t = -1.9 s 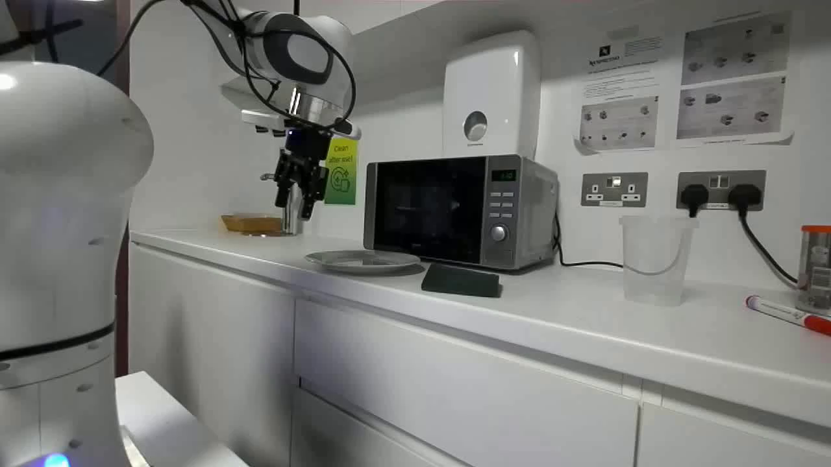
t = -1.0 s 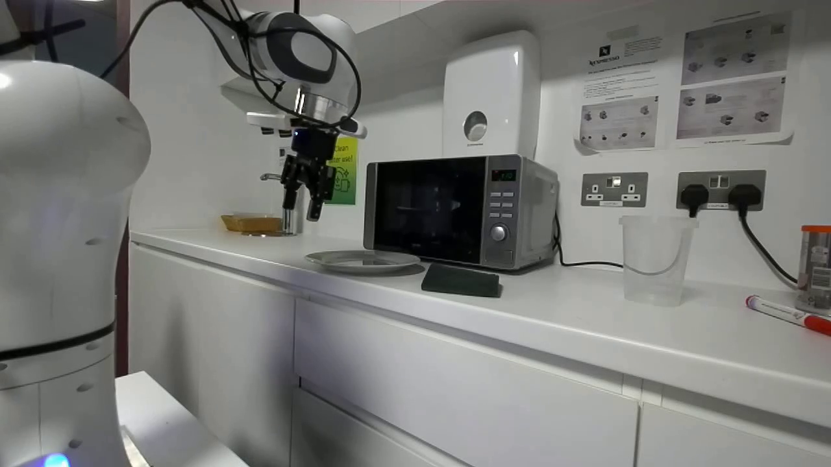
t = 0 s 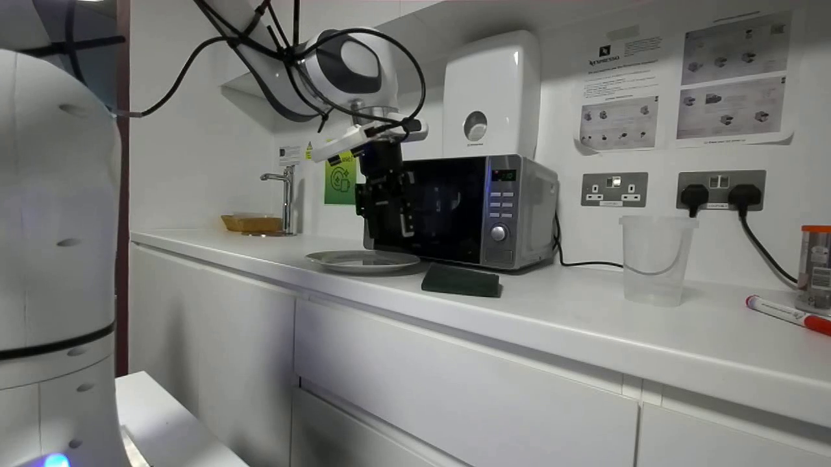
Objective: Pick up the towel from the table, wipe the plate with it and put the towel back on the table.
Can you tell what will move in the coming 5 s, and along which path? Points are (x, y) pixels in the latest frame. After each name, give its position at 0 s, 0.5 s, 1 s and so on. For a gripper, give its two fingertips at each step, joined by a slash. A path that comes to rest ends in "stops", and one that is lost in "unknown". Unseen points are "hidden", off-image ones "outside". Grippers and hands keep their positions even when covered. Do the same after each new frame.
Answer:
dark green towel: (460, 280) (460, 280) (460, 280) (460, 280) (460, 280) (460, 280) (467, 280) (477, 281) (476, 279) (464, 273) (453, 267)
gripper: (409, 236)/(377, 239) (441, 236)/(404, 246) (451, 234)/(411, 248) (450, 249)/(409, 262) (454, 256)/(412, 272) (461, 262)/(419, 280) (465, 267)/(434, 281) (458, 274)/(453, 276) (458, 274)/(456, 275) (455, 267)/(453, 267) (444, 258)/(442, 258)

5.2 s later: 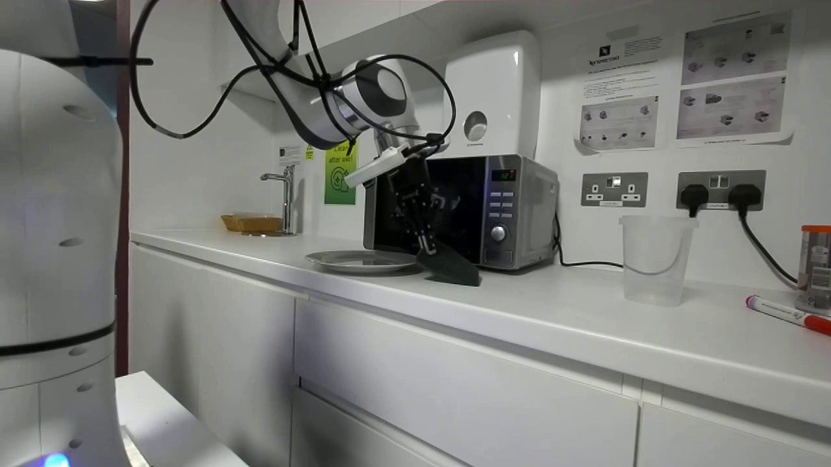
dark green towel: (448, 265) (420, 259) (395, 255) (374, 252) (354, 254) (337, 255) (331, 256) (338, 255) (355, 254) (374, 255) (379, 256)
gripper: (432, 254)/(431, 254) (407, 245)/(405, 245) (379, 246)/(378, 246) (355, 251)/(353, 250) (337, 260)/(336, 260) (319, 261)/(317, 261) (312, 259)/(311, 259) (317, 258)/(316, 258) (339, 253)/(338, 253) (359, 254)/(358, 254) (368, 256)/(367, 255)

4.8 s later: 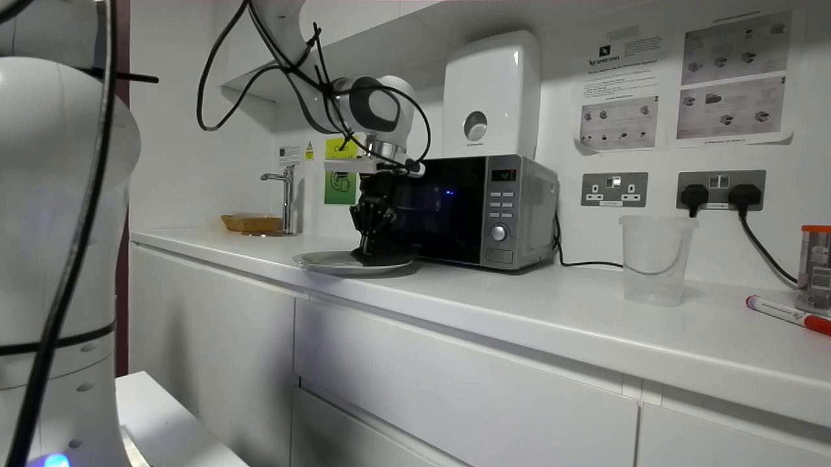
dark green towel: (382, 256) (376, 256) (367, 256) (352, 256) (338, 255) (330, 255) (328, 255) (334, 256) (340, 256) (347, 257) (357, 257)
gripper: (367, 255)/(366, 255) (363, 257)/(362, 257) (351, 258)/(350, 257) (335, 258)/(334, 257) (321, 257)/(319, 256) (312, 256)/(311, 255) (309, 257)/(308, 257) (317, 260)/(316, 260) (321, 262)/(320, 261) (328, 262)/(327, 261) (340, 263)/(338, 263)

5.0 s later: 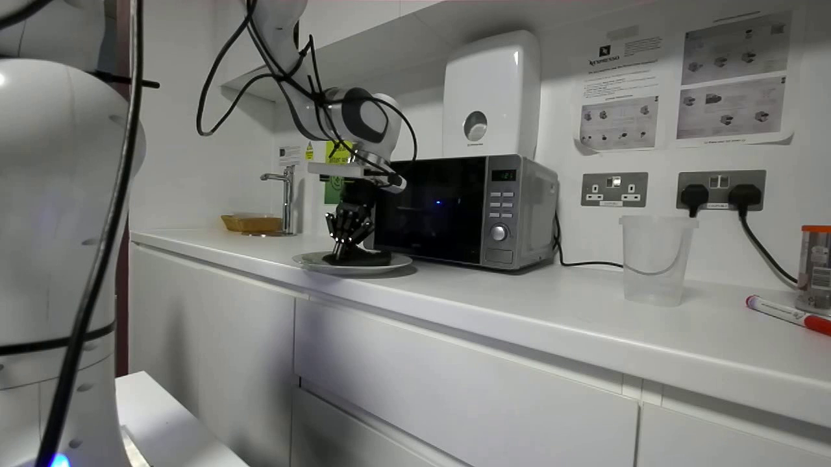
dark green towel: (357, 257) (371, 257) (371, 257) (373, 256) (374, 256) (363, 255) (353, 255) (343, 254) (341, 255) (352, 256) (368, 257)
gripper: (340, 263)/(338, 263) (353, 265)/(351, 264) (353, 265)/(352, 264) (353, 264)/(352, 264) (355, 263)/(354, 263) (343, 261)/(342, 260) (330, 260)/(329, 260) (326, 260)/(324, 260) (323, 262)/(321, 262) (330, 264)/(328, 264) (351, 267)/(350, 267)

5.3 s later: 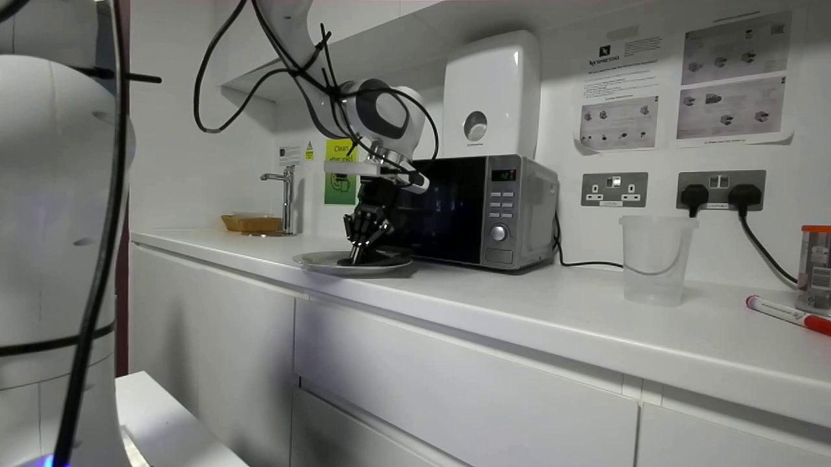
dark green towel: (375, 258) (378, 257) (378, 256) (373, 256) (365, 256) (366, 255) (376, 252) (392, 257) (409, 263) (422, 268) (430, 276)
gripper: (357, 268)/(355, 268) (363, 267)/(362, 266) (362, 264)/(361, 264) (356, 263)/(355, 263) (345, 262)/(344, 261) (347, 261)/(346, 261) (359, 246)/(358, 246) (378, 238)/(377, 238) (394, 246)/(393, 246) (402, 262)/(401, 261) (412, 273)/(403, 271)

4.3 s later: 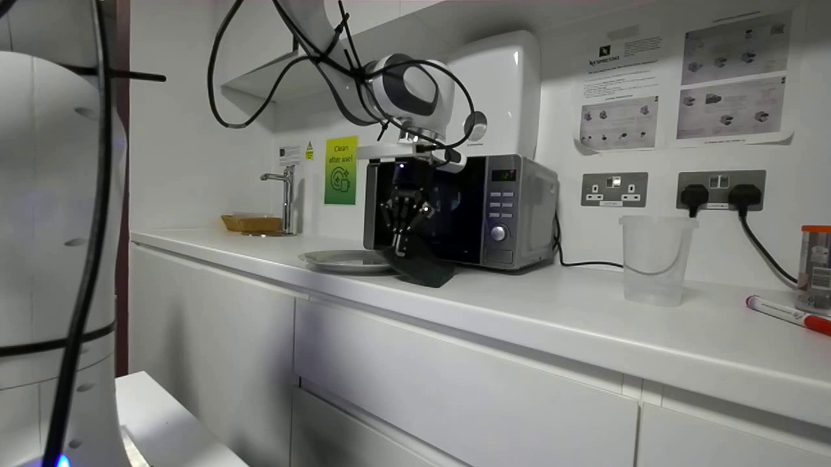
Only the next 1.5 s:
dark green towel: (419, 266) (428, 274) (435, 280) (435, 280)
gripper: (400, 256)/(398, 256) (409, 270)/(406, 270) (417, 272)/(395, 267) (416, 251)/(382, 246)

